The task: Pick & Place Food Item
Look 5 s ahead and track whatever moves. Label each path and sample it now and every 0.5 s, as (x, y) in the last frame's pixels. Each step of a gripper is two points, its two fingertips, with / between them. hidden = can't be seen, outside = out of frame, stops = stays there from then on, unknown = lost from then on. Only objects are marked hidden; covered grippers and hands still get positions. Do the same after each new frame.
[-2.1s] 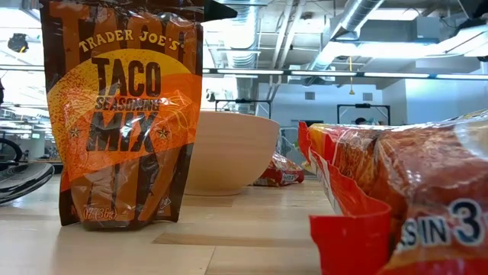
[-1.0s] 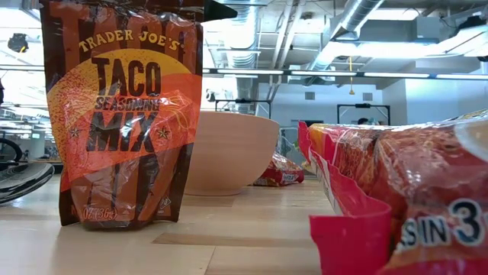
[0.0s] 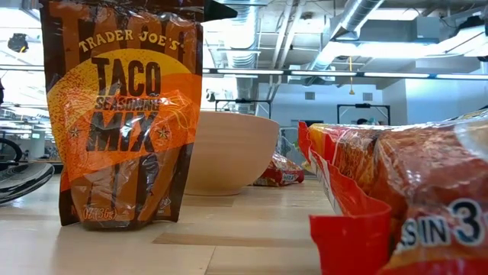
robot's right gripper: outside outside outside outside outside outside outside outside outside outside (348, 32)/(348, 32)

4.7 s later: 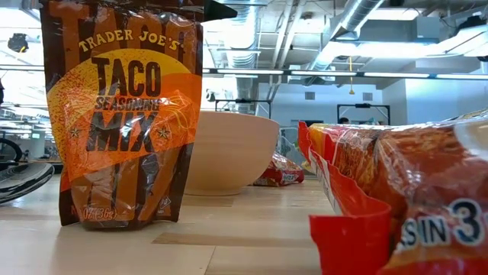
robot's left gripper: (238, 6)/outside (238, 6)/outside (238, 6)/outside (238, 6)/outside (238, 6)/outside (239, 3)/outside (239, 4)/outside (234, 11)/outside (216, 56)/(229, 40) (185, 86)/(192, 80) (184, 117)/(191, 112)
robot's right gripper: (391, 10)/(391, 11) (332, 44)/(332, 44) (329, 49)/(329, 49) (336, 52)/(336, 52) (354, 59)/(354, 59) (350, 58)/(350, 58) (344, 58)/(344, 58) (342, 59)/(342, 59) (344, 58)/(344, 59) (343, 67)/(343, 67) (343, 66)/(343, 67)

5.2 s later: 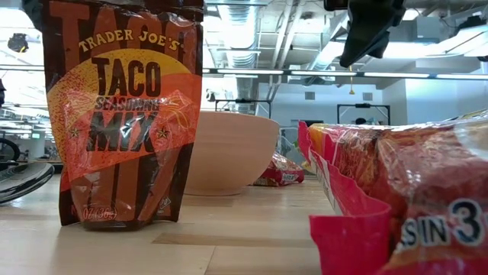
robot's left gripper: (182, 126)/(189, 121) (178, 131)/(185, 126) (184, 129)/(187, 125) (195, 143)/(201, 137) (205, 154)/(210, 149) (221, 161)/(229, 158) (219, 164)/(227, 162) (220, 164)/(227, 162) (221, 164)/(226, 161) (221, 164)/(226, 161) (223, 136)/(228, 130)

